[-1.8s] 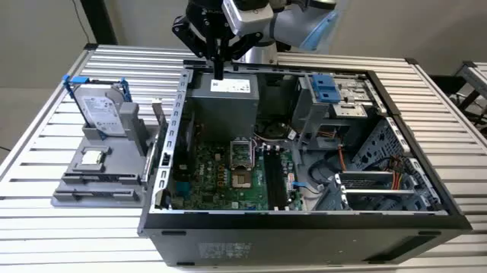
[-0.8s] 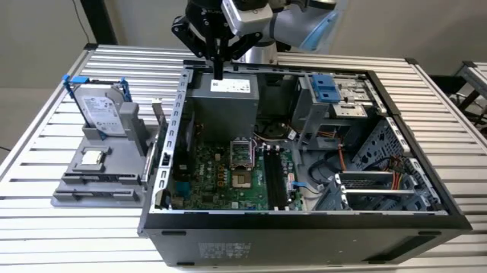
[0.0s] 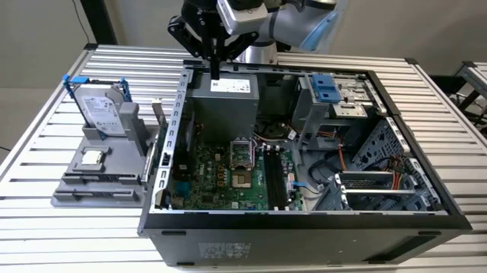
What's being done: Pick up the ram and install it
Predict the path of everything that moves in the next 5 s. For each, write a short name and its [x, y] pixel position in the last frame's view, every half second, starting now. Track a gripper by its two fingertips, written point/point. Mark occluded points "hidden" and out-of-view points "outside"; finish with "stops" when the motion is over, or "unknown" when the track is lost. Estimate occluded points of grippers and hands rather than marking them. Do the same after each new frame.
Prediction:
gripper: [216, 77]/[216, 77] [210, 77]/[210, 77] [203, 77]/[203, 77] [197, 77]/[197, 77] [190, 77]/[190, 77] [182, 76]/[182, 76] [174, 76]/[174, 76] [167, 76]/[167, 76] [159, 76]/[159, 76] [152, 76]/[152, 76] [145, 75]/[145, 75]

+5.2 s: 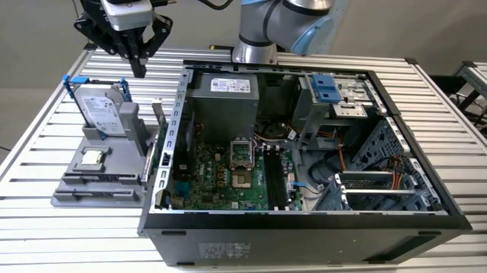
gripper: [142, 75]/[142, 75] [134, 75]/[134, 75] [126, 75]/[126, 75] [118, 75]/[118, 75] [109, 74]/[109, 74] [101, 74]/[101, 74] [92, 74]/[92, 74] [83, 74]/[83, 74] [74, 73]/[74, 73] [64, 73]/[64, 73] [59, 73]/[59, 73]

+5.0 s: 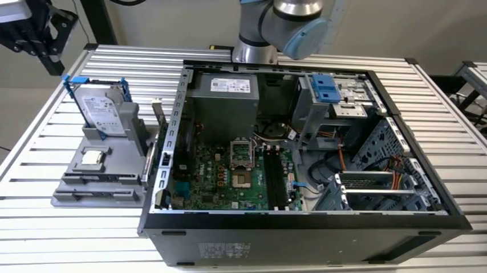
gripper: [59, 73]/[59, 73] [54, 73]/[54, 73] [54, 73]/[54, 73] [52, 75]/[52, 75] [49, 79]/[49, 79] [46, 84]/[46, 84] [43, 89]/[43, 89] [39, 95]/[39, 95] [35, 101]/[35, 101] [31, 107]/[31, 107] [28, 113]/[28, 113]

